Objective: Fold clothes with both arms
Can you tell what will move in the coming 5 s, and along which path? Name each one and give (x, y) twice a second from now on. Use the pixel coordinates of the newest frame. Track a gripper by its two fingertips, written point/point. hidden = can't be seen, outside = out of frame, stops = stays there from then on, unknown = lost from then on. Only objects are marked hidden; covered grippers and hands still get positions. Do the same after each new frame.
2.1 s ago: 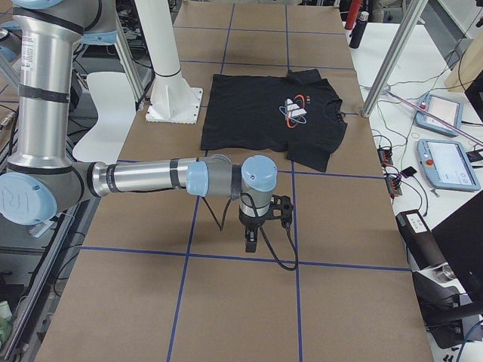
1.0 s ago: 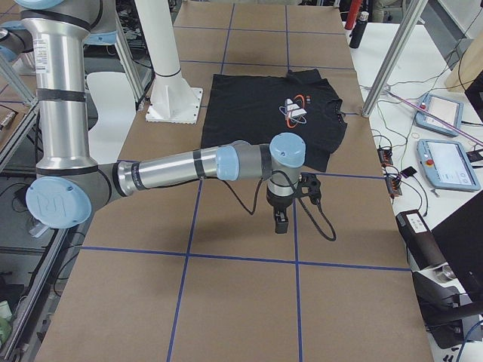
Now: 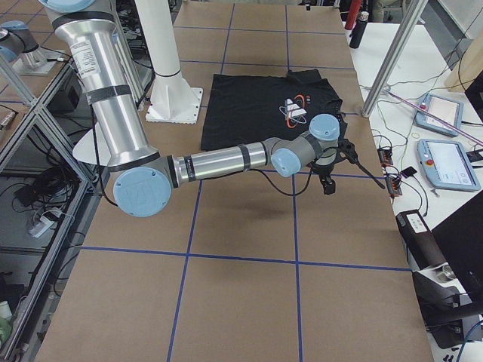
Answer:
robot's left gripper: (312, 4)/(308, 10) (316, 17)/(313, 22) (323, 25)/(321, 30) stops
robot's right gripper: (316, 172)/(326, 191) (321, 159)/(328, 178) (322, 152)/(329, 169) (321, 156)/(328, 172) (320, 162)/(326, 174) (320, 164)/(325, 174) (320, 165)/(324, 174) (320, 166)/(323, 174) (320, 167)/(323, 174) (322, 169)/(322, 169) (324, 158)/(324, 158)

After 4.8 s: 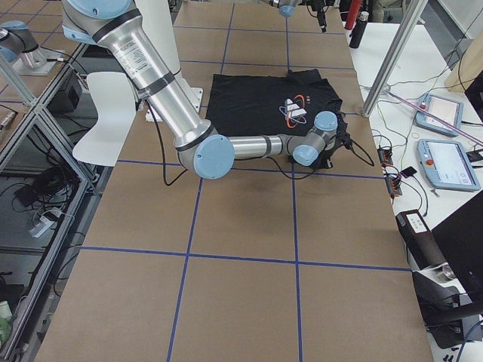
robot's left gripper: (324, 27)/(324, 32) (325, 27)/(324, 32) (324, 27)/(324, 32) (324, 27)/(323, 32) (324, 27)/(323, 32) (324, 31)/(323, 35) (318, 51)/(318, 57) (317, 61)/(317, 67) (316, 65)/(316, 70) stops
robot's right gripper: (323, 165)/(323, 165) (321, 143)/(322, 143) (309, 122)/(309, 122) (316, 116)/(316, 116) (319, 115)/(320, 118) (315, 94)/(317, 109) (310, 82)/(310, 98) stops

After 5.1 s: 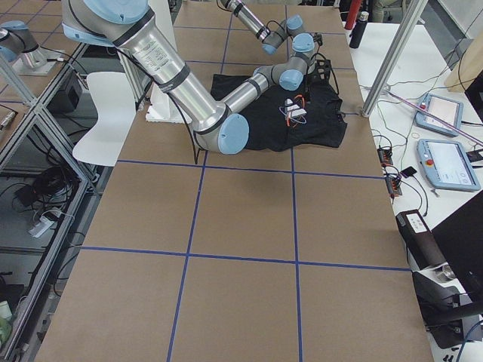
robot's left gripper: (316, 68)/(316, 72) (316, 70)/(316, 72) (318, 69)/(318, 69) (314, 65)/(314, 65) (310, 75)/(310, 75) (318, 85)/(318, 85) (320, 86)/(320, 86) (320, 86)/(320, 87) (316, 82)/(319, 86) (303, 68)/(306, 71) (280, 49)/(281, 51)
robot's right gripper: (308, 84)/(308, 100) (308, 85)/(308, 100) (308, 85)/(308, 101) (308, 85)/(307, 101) (308, 87)/(307, 103) (308, 88)/(307, 103) (308, 89)/(307, 105) (308, 92)/(307, 108) (305, 95)/(304, 111) (290, 106)/(289, 123) (267, 114)/(264, 131)

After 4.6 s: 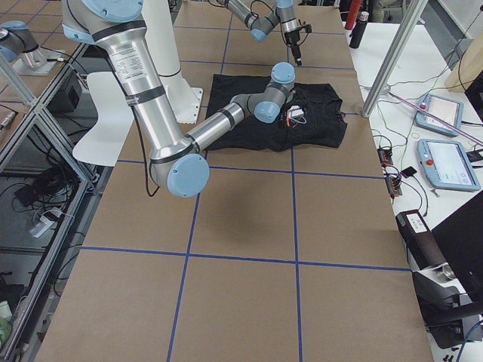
robot's left gripper: (298, 64)/(300, 66) (273, 43)/(275, 45) (263, 35)/(264, 35) (263, 35)/(263, 35) (263, 35)/(263, 35) (263, 35)/(263, 35) (263, 35)/(263, 35) (263, 35)/(263, 35) (263, 35)/(263, 35) (261, 37)/(262, 36) (247, 48)/(248, 49)
robot's right gripper: (285, 108)/(283, 126) (260, 115)/(256, 133) (225, 125)/(222, 141) (210, 132)/(208, 148) (207, 135)/(205, 151) (205, 137)/(203, 150) (204, 139)/(202, 151) (203, 141)/(202, 150) (202, 145)/(202, 145) (202, 139)/(202, 140) (204, 130)/(204, 130)

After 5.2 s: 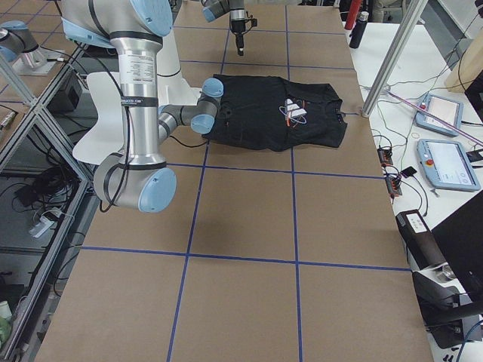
black printed T-shirt: (273, 112) (273, 112) (273, 112) (273, 112) (273, 112) (273, 112) (273, 112) (271, 111) (263, 110) (249, 110) (251, 110)
robot's left gripper: (240, 55)/(241, 56) (228, 66)/(230, 69) (222, 71)/(224, 76) (218, 75)/(219, 79) (216, 76)/(218, 80) (216, 77)/(217, 80) (216, 79)/(216, 79) (214, 73)/(215, 73) (205, 68)/(205, 68) (194, 58)/(194, 58) (208, 54)/(208, 54)
robot's right gripper: (204, 128)/(204, 129) (205, 125)/(205, 125) (205, 122)/(205, 123) (206, 122)/(206, 122) (208, 121)/(208, 121) (208, 120)/(208, 121) (208, 121)/(208, 121) (205, 120)/(205, 120) (188, 121)/(188, 121) (179, 125)/(178, 125) (196, 123)/(196, 124)

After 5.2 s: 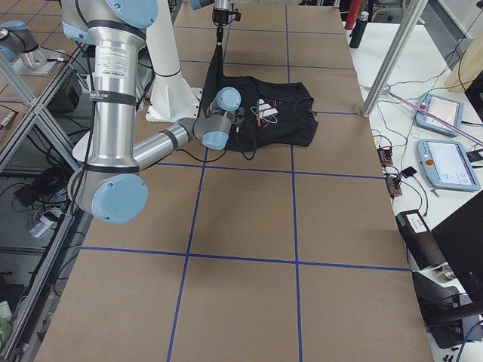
black printed T-shirt: (254, 110) (261, 110) (268, 110) (274, 110) (276, 110) stops
robot's left gripper: (219, 51)/(219, 51) (240, 57)/(240, 57) (262, 50)/(262, 50) (275, 60)/(276, 60) (285, 62)/(285, 63) (290, 63)/(290, 64) (292, 64)/(292, 64) (292, 66)/(292, 66) (292, 66)/(292, 66) (292, 65)/(292, 65) (295, 59)/(296, 61)
robot's right gripper: (210, 120)/(210, 121) (240, 113)/(240, 114) (262, 110)/(262, 111) (283, 113)/(282, 114) (298, 122)/(298, 123) (305, 123)/(305, 124) (308, 123)/(308, 124) (309, 130)/(309, 130) (309, 131)/(309, 131) (310, 124)/(310, 125) (312, 121)/(309, 130)

